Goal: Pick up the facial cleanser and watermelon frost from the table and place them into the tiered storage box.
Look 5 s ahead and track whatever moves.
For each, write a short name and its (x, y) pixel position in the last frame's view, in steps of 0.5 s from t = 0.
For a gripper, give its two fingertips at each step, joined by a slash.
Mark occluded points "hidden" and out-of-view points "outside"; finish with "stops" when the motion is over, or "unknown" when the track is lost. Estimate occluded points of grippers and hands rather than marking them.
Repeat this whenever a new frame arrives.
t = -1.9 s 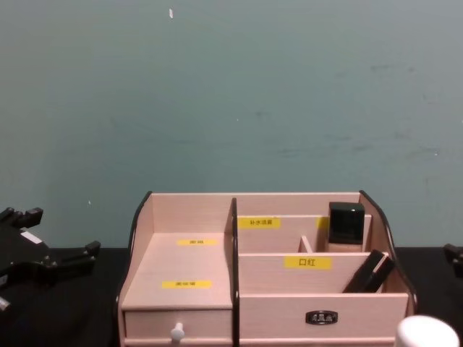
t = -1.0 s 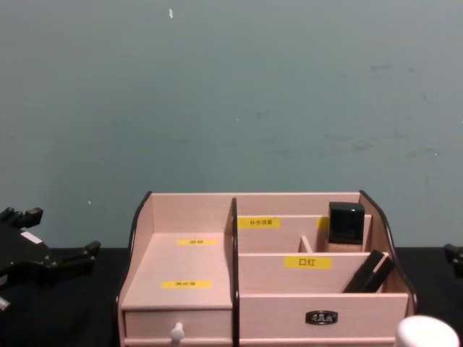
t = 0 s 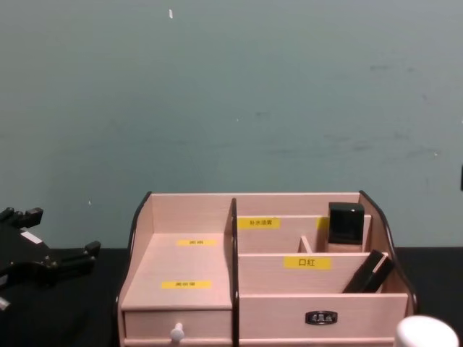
white spray bottle: (426, 340) (426, 340) (426, 340) (426, 340) (426, 340) (426, 340) (426, 340) (422, 337) (415, 333) (386, 292) (336, 197)
robot's right gripper: outside (425, 245)/outside (412, 332)/(449, 275) outside/(438, 318) outside outside outside outside outside (352, 290)/(377, 262) (310, 179)/(337, 162)

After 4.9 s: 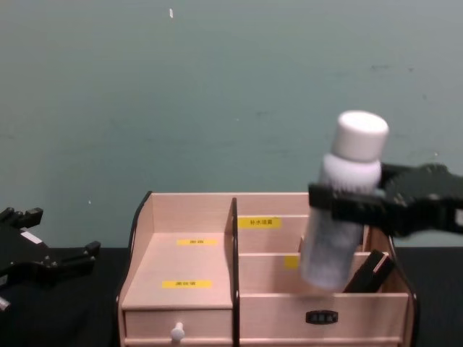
white spray bottle: (343, 202) (308, 176) (294, 173) (286, 178) (278, 189) (278, 207) (281, 216) (279, 223) stops
robot's right gripper: (315, 189)/(342, 171) (283, 161)/(310, 147) (270, 162)/(296, 148) (266, 171)/(292, 158) (254, 179)/(279, 165) (256, 202)/(281, 188) (257, 210)/(284, 196) (258, 185)/(301, 163) (276, 146)/(320, 116) (297, 313)/(336, 262) outside

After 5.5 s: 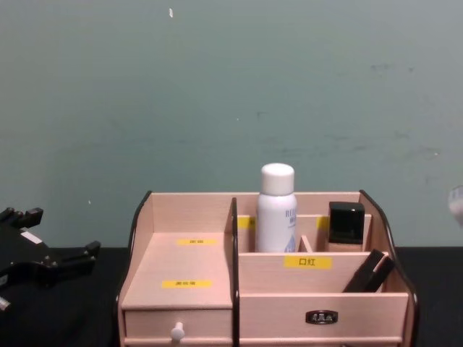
cream jar with blue lid: hidden hidden hidden hidden hidden hidden hidden hidden (171, 244) (174, 248) (176, 255)
robot's right gripper: outside outside outside outside outside outside outside/(269, 346) (176, 268)/(211, 236) (139, 232)/(175, 206) (146, 235)/(180, 211) (148, 243)/(181, 218)

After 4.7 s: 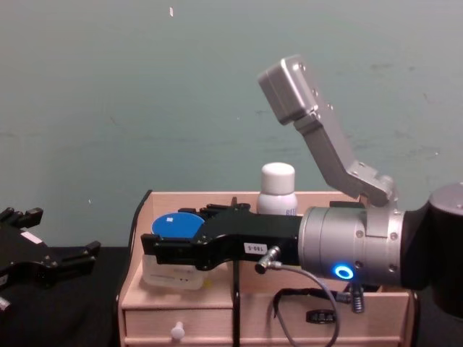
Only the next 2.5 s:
robot's right gripper: (148, 240)/(181, 216) (146, 244)/(184, 217) (145, 229)/(191, 196) (218, 104)/(271, 78) (406, 112)/outside (427, 172)/outside

